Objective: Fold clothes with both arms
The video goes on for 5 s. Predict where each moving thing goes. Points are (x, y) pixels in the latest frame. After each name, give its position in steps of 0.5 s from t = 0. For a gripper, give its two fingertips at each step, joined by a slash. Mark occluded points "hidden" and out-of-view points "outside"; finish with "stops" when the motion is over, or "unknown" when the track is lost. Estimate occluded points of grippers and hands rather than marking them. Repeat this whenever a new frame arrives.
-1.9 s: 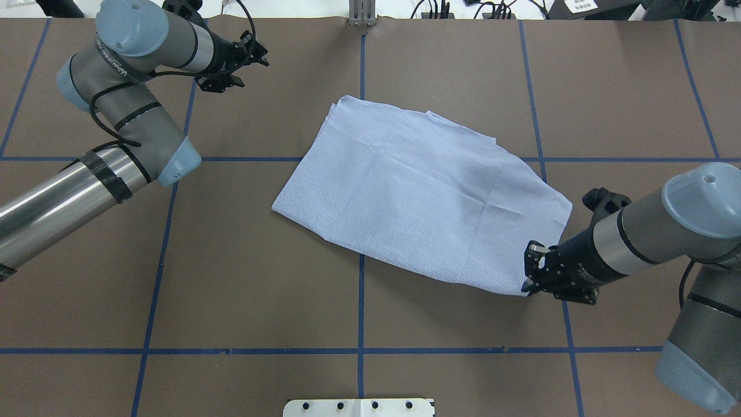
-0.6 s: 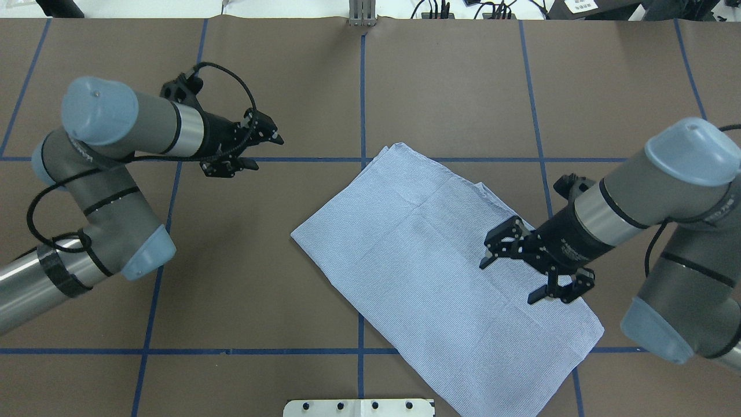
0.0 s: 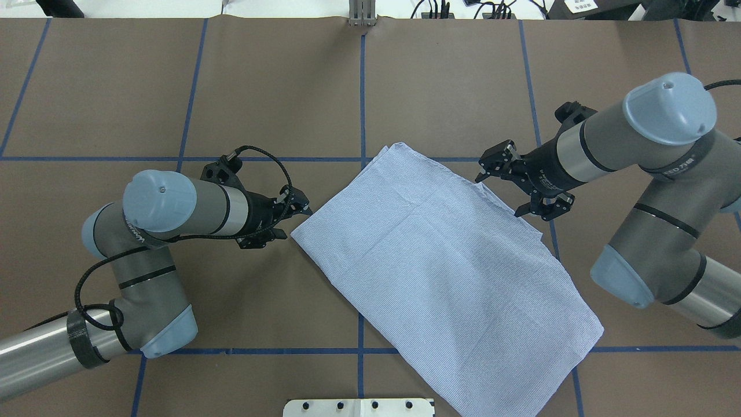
light blue striped shirt: (448, 279) (448, 279) (448, 279) (440, 273) (421, 259) (403, 246) (379, 217) (364, 197) stops
robot's left gripper: (286, 232)/(309, 211) (291, 245)/(314, 224) (294, 245)/(315, 226) (296, 243)/(315, 227) (306, 233)/(306, 232) (286, 167)/(286, 167) (285, 89)/(285, 89) (286, 72)/(292, 68) (277, 63)/(297, 50) stops
robot's right gripper: (479, 182)/(515, 213) (476, 172)/(511, 202) (476, 172)/(511, 202) (475, 173)/(511, 203) (473, 172)/(508, 202) (471, 172)/(506, 202) (465, 178)/(501, 208) (439, 206)/(475, 234) (421, 248)/(454, 276) (425, 269)/(455, 299) (426, 278)/(448, 301)

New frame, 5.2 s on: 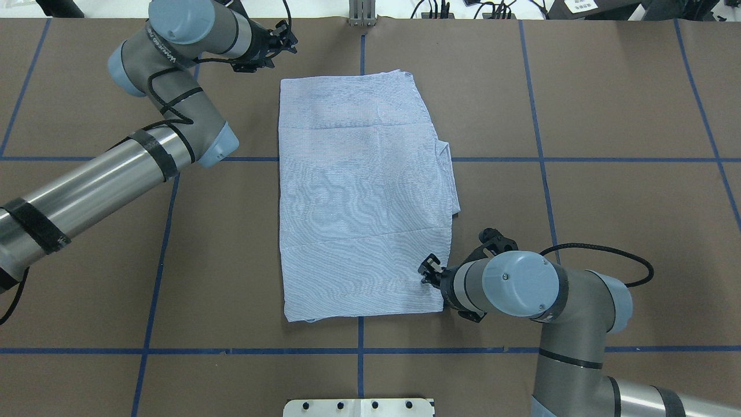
light blue striped shirt: (364, 197) (364, 197) (364, 197) (364, 197) (364, 197) (364, 197) (364, 197) (364, 197) (364, 197) (364, 195) (364, 171)
robot's left gripper: (273, 64)/(294, 50) (270, 66)/(290, 53) (268, 66)/(289, 52) (263, 96)/(283, 78) (270, 189)/(291, 168) (271, 257)/(292, 235) (276, 294)/(298, 272) (283, 309)/(304, 289) (291, 312)/(300, 303) (301, 299)/(302, 299) (294, 214)/(294, 214)
robot's right gripper: (426, 279)/(446, 300) (434, 287)/(435, 288) (434, 278)/(434, 278) (436, 277)/(436, 277) (437, 278)/(437, 279) (436, 278)/(437, 279) (436, 278)/(437, 279) (436, 278)/(437, 279) (436, 278)/(436, 279) (435, 275)/(436, 276) (446, 237)/(447, 238)

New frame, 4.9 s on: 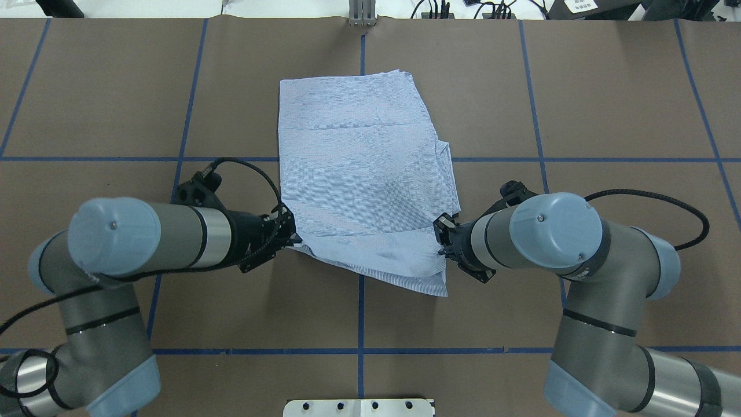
light blue striped shirt: (365, 178) (362, 149) (358, 130) (356, 117) (359, 110) (360, 105) stops
robot's left gripper: (297, 239)/(298, 239) (285, 149)/(285, 149) (275, 94)/(275, 94) (283, 76)/(283, 75) (291, 65)/(292, 64) (292, 62)/(293, 61) (286, 64)/(296, 55) (260, 48)/(281, 26) (207, 42)/(228, 19) (167, 59)/(190, 41) (160, 55)/(183, 37)
robot's right gripper: (443, 251)/(443, 252) (441, 181)/(442, 182) (423, 110)/(424, 111) (420, 92)/(421, 92) (428, 92)/(428, 93) (429, 90)/(430, 91) (422, 78)/(436, 89) (408, 48)/(440, 72) (391, 56)/(426, 80) (384, 66)/(421, 85) (385, 73)/(418, 90)

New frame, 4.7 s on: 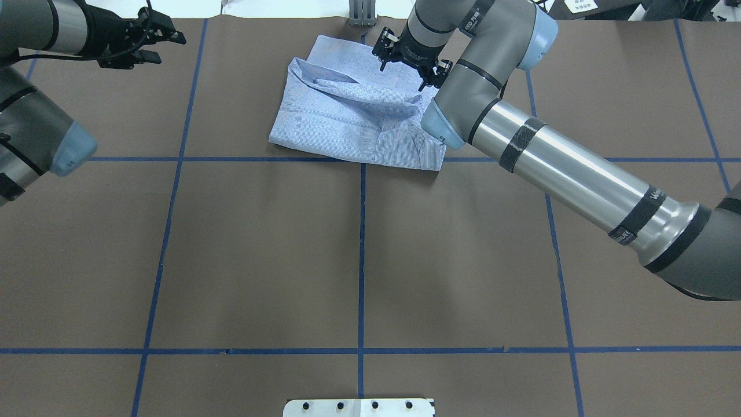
light blue striped shirt: (360, 104) (360, 104) (360, 104) (360, 104) (360, 104) (366, 101) (380, 94) (394, 86) (399, 85) stops
robot's left gripper: (161, 58)/(184, 40) (160, 54)/(183, 36) (160, 51)/(183, 33) (161, 49)/(183, 31) (162, 46)/(185, 29) (168, 53)/(191, 36) (167, 58)/(190, 41) (166, 60)/(189, 44) (163, 64)/(185, 48) (161, 67)/(183, 51) (161, 72)/(182, 56)
robot's right gripper: (384, 69)/(420, 88) (388, 75)/(419, 91) (393, 83)/(414, 95) (390, 91)/(408, 101) (400, 100)/(400, 100) (411, 84)/(412, 84) (423, 60)/(423, 60) (446, 54)/(446, 54) (444, 45)/(460, 48) (426, 30)/(462, 40) (423, 65)/(441, 71)

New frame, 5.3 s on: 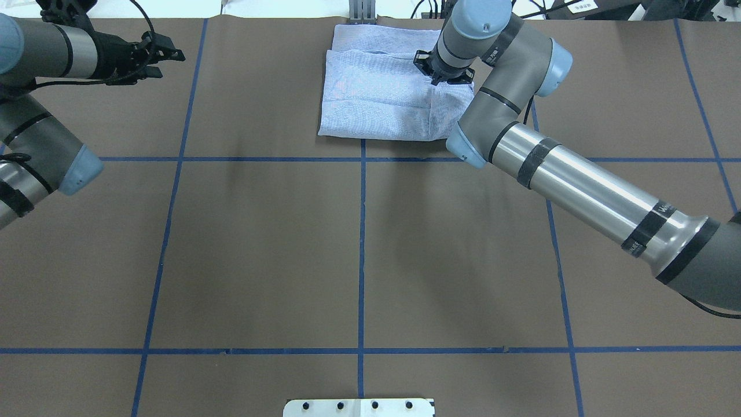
robot's left gripper: (162, 72)/(183, 57) (162, 73)/(183, 57) (159, 75)/(180, 60) (164, 83)/(185, 69) (147, 92)/(167, 79) (68, 117)/(90, 115) outside/(19, 149) outside outside outside outside
robot's right gripper: (435, 81)/(436, 82) (454, 66)/(454, 66) (468, 47)/(468, 47) (491, 34)/(491, 34) (533, 61)/(533, 61) (618, 91)/(618, 91) (687, 149)/(692, 149) (732, 168)/outside outside stops

